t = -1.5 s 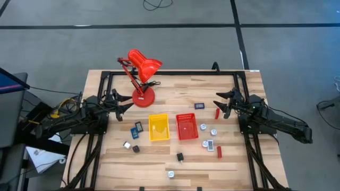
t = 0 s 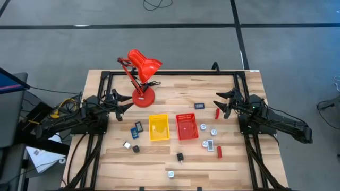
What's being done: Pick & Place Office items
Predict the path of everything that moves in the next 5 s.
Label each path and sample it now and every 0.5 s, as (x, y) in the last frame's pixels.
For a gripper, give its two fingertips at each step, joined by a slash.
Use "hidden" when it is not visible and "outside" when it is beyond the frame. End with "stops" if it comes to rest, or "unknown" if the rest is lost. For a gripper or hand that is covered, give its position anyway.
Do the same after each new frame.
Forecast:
robot's right gripper: (213, 101)/(216, 94) (213, 101)/(216, 94) (213, 101)/(216, 94) (213, 101)/(216, 94) (214, 103)/(215, 96) (209, 97)/(214, 93) (217, 107)/(223, 105) (223, 106)/(226, 105) (221, 103)/(224, 103) (214, 108)/(223, 107) (215, 112)/(222, 112)

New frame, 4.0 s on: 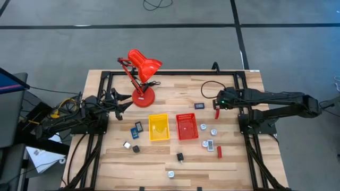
small red rectangular box: (217, 114) (217, 114) (217, 114) (218, 114) (218, 113) (207, 111) (190, 118) (188, 120) (186, 121) stops
robot's right gripper: (221, 103)/(224, 103) (214, 108)/(223, 107) (215, 112)/(222, 112) (217, 113)/(221, 113) (217, 112)/(219, 112) (197, 107)/(198, 105) (184, 120)/(184, 118) (184, 120)/(184, 118) (185, 120)/(185, 119) (185, 121)/(185, 118) (187, 122)/(187, 116)

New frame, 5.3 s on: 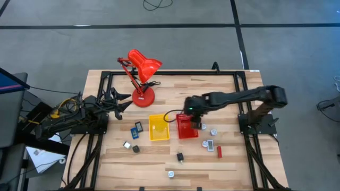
robot's left gripper: (131, 95)/(133, 101) (133, 96)/(134, 101) (137, 99)/(137, 107) (140, 121)/(137, 129) (138, 115)/(139, 123) (141, 118)/(142, 126) (138, 117)/(139, 128) (134, 120)/(134, 131) (133, 122)/(133, 133) (133, 123)/(133, 134) (132, 127)/(131, 138)
robot's right gripper: (190, 118)/(191, 113) (201, 116)/(202, 110) (202, 113)/(203, 108) stops

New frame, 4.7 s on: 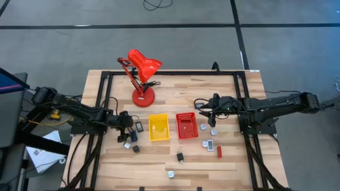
robot's left gripper: (132, 126)/(131, 137) (132, 125)/(132, 136) (140, 123)/(139, 134) (139, 114)/(138, 125) (140, 118)/(137, 129) (142, 120)/(138, 131) (141, 123)/(138, 133) (141, 124)/(139, 131) (141, 125)/(140, 130) (141, 125)/(140, 130) (142, 122)/(141, 127)

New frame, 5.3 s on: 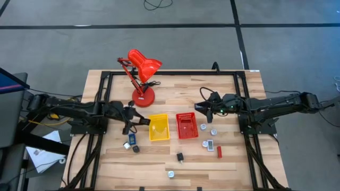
small black box with grey label: (144, 121) (158, 124) (171, 124) (170, 125) (169, 126) (169, 127) (169, 127) (169, 127) (169, 127) (178, 124) (186, 120)
robot's left gripper: (144, 118)/(143, 124) (159, 119)/(157, 125) (170, 120)/(168, 126) (170, 122)/(167, 127) (168, 122)/(166, 127) (169, 122)/(166, 128) (169, 122)/(167, 127) (169, 121)/(167, 127) (169, 121)/(167, 128) (163, 119)/(159, 130) (155, 114)/(153, 125)
robot's right gripper: (195, 108)/(196, 104) (189, 110)/(192, 106) (180, 118)/(182, 115) (173, 122)/(176, 120) (169, 127)/(171, 124) (170, 127)/(171, 126) (170, 127)/(171, 126) (170, 127)/(171, 127) (171, 127)/(171, 127) (182, 118)/(182, 117) (186, 122)/(186, 121)

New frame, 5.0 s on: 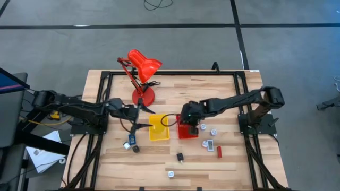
robot's left gripper: (155, 114)/(153, 125) (154, 114)/(151, 125) (154, 114)/(151, 125) (154, 114)/(151, 125) (154, 114)/(151, 126) (154, 114)/(151, 126) (154, 114)/(151, 126) (154, 114)/(151, 126) (153, 116)/(151, 126) (141, 124)/(141, 133) (137, 130)/(132, 140)
robot's right gripper: (186, 122)/(186, 121) (187, 123)/(187, 122) (187, 123)/(187, 121) (187, 123)/(187, 121) (188, 124)/(188, 121) (188, 124)/(188, 121) (188, 124)/(188, 121) (188, 125)/(188, 120) (190, 121)/(190, 116) (193, 113)/(194, 108) (191, 113)/(192, 108)

